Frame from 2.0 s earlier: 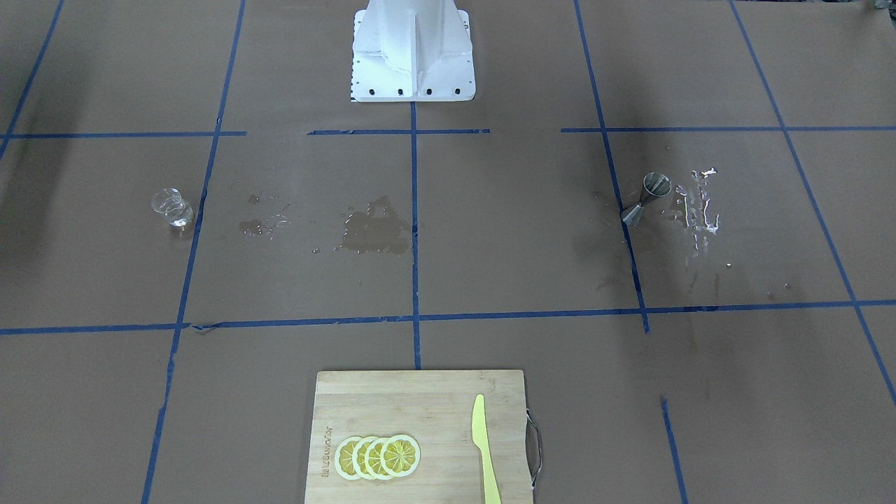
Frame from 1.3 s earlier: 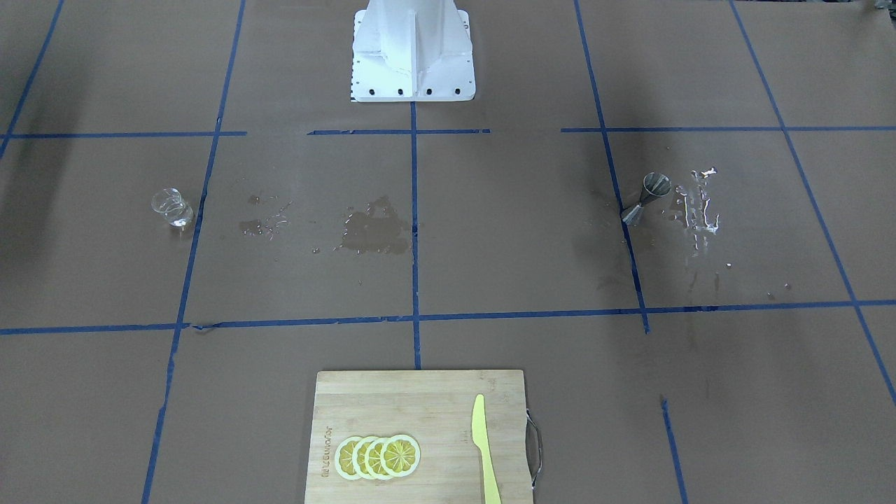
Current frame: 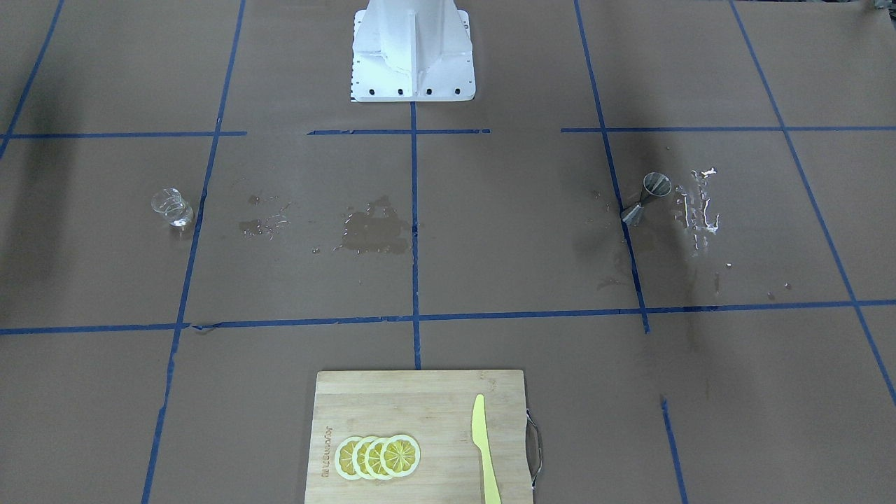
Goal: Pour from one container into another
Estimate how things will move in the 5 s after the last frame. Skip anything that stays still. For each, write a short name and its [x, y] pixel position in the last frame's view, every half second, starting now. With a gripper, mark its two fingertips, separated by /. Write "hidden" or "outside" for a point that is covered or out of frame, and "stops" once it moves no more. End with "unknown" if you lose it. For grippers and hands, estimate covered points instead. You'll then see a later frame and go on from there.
robot's left gripper: outside outside outside/[855, 170] [859, 203]/[795, 169] [774, 212]/[717, 184] [702, 202]/[651, 182] [684, 196]/[636, 181] [683, 201]/[636, 189] [674, 210]/[628, 198] [665, 213]/[626, 203] [654, 215]/[633, 210]

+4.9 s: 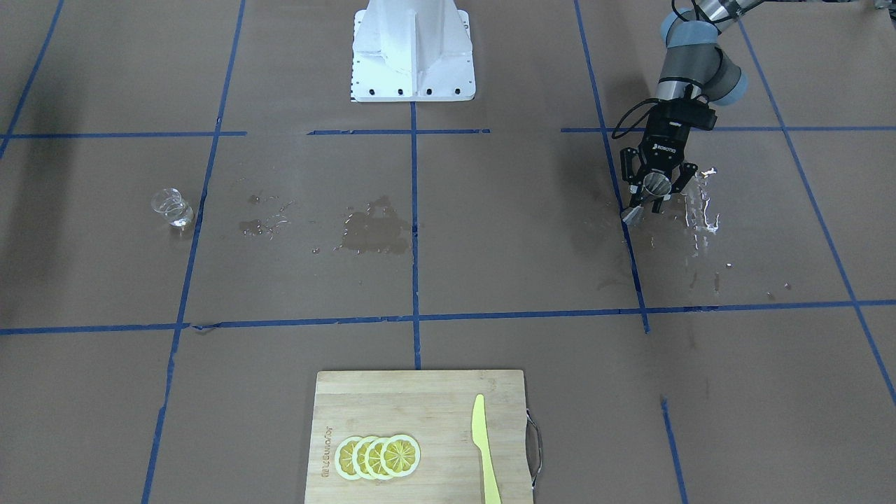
steel double-cone jigger: [647, 197] [647, 197] [647, 197] [648, 194] [649, 191] [638, 180] [616, 165] [560, 172] [480, 187] [402, 202] [401, 198]
robot's left gripper: [655, 215]/[633, 210] [655, 214]/[633, 209] [654, 215]/[632, 209] [651, 214]/[631, 209] [646, 210]/[636, 207] [638, 196]/[628, 191] [610, 183]/[601, 176] [566, 185]/[559, 176] [474, 204]/[468, 194] [399, 220]/[395, 210] [381, 216]/[379, 206]

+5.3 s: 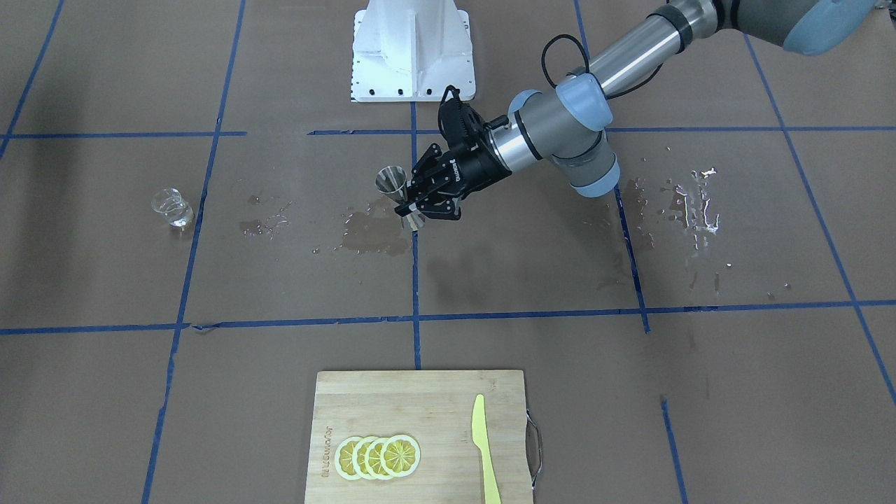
steel double-cone jigger: [400, 196] [407, 197] [413, 198] [419, 199] stops
robot's left gripper: [396, 212]/[395, 203] [413, 214]/[411, 205] stops
robot's right gripper: outside outside [63, 189]/[8, 185] [113, 191]/[62, 186] [147, 194]/[96, 189] [168, 198]/[117, 195] [180, 211]/[130, 207] [191, 216]/[140, 212] [194, 223]/[143, 218] [199, 221]/[148, 216] [197, 221]/[154, 217]

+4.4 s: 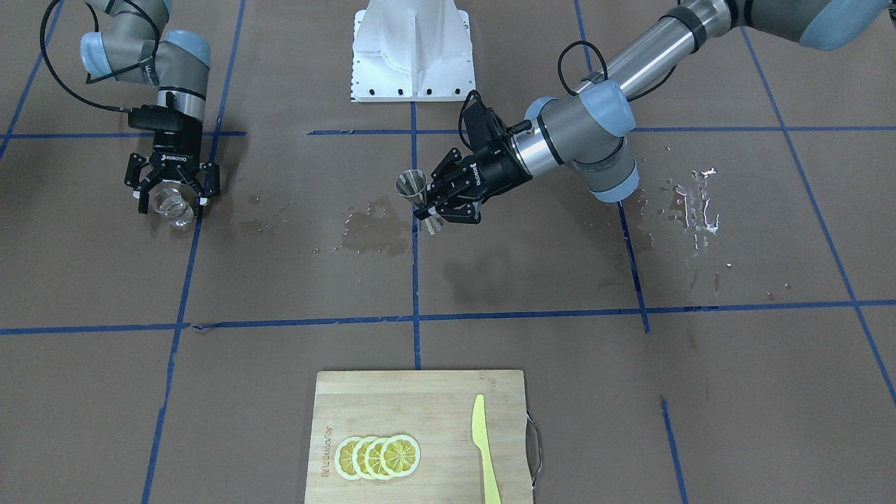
small clear glass cup: [172, 209] [173, 208] [173, 207] [175, 202] [179, 190] [214, 199] [258, 213] [299, 203] [339, 188] [363, 175] [372, 166]
robot's right gripper: [197, 221]/[147, 216] [199, 220]/[151, 216] [190, 223]/[163, 221] [186, 221]/[159, 219] [192, 210]/[162, 208] [202, 216]/[170, 217] [268, 237]/[233, 240] [338, 230]/[304, 235] [364, 209]/[331, 213] [379, 196]/[348, 199] [384, 188]/[356, 190]

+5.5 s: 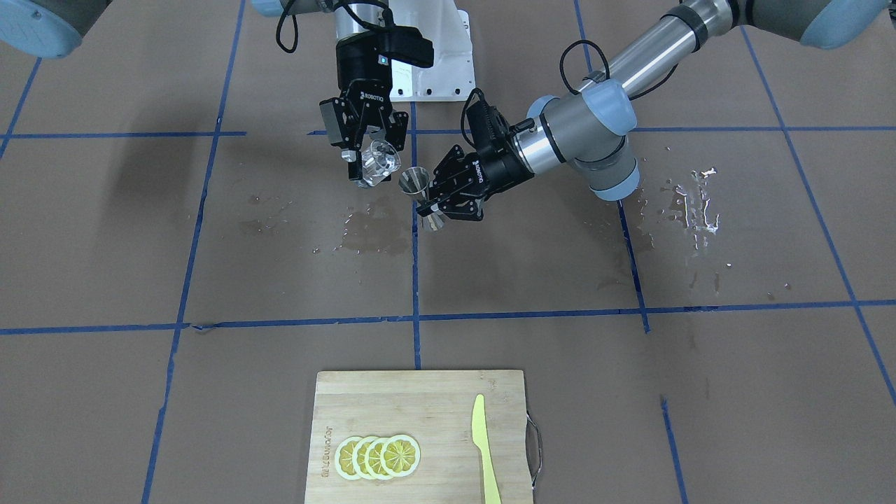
small clear glass cup: [377, 162] [378, 162] [379, 161] [379, 160] [378, 160] [378, 159] [378, 158] [380, 154] [373, 156] [355, 167] [338, 177]
robot's right gripper: [385, 188]/[359, 187] [382, 189]/[360, 187] [381, 187]/[363, 184] [378, 187]/[364, 183] [377, 186]/[365, 182] [379, 184]/[368, 179] [377, 184]/[369, 179] [378, 180]/[369, 175] [384, 179]/[365, 176] [366, 195]/[339, 194] [344, 208]/[311, 209]

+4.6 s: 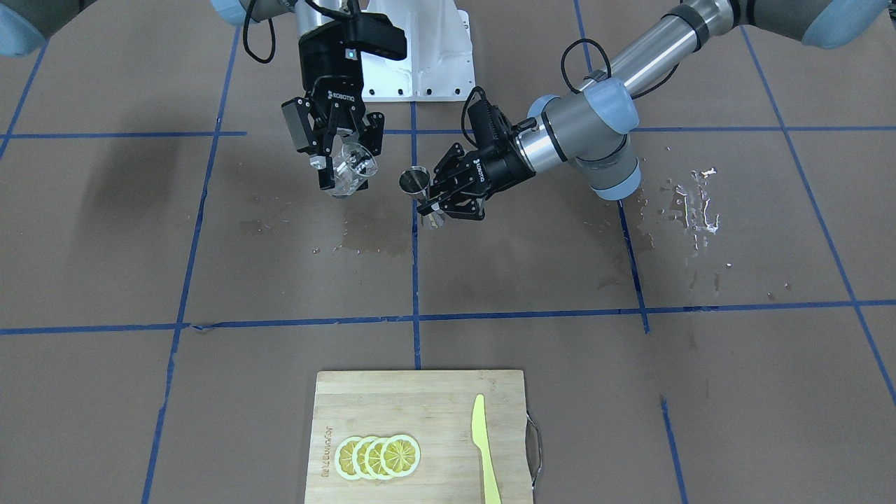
steel double-cone jigger: [423, 195] [445, 193] [467, 191] [496, 186] [559, 169] [603, 159] [629, 156] [654, 154] [676, 162] [694, 175] [686, 181]
small clear glass cup: [350, 169] [334, 179] [317, 189] [304, 198] stops
robot's left gripper: [418, 212]/[416, 202] [420, 211]/[417, 200] [443, 212]/[440, 201] [489, 203]/[485, 193] [548, 189]/[544, 179] [617, 163]/[610, 153] [653, 166]/[645, 156] [652, 170]/[643, 161] [665, 180]/[656, 173] [687, 193]/[677, 188] [681, 200]/[670, 196]
robot's right gripper: [361, 198]/[331, 198] [338, 212]/[304, 213] [324, 221]/[289, 223] [316, 228]/[281, 229] stops

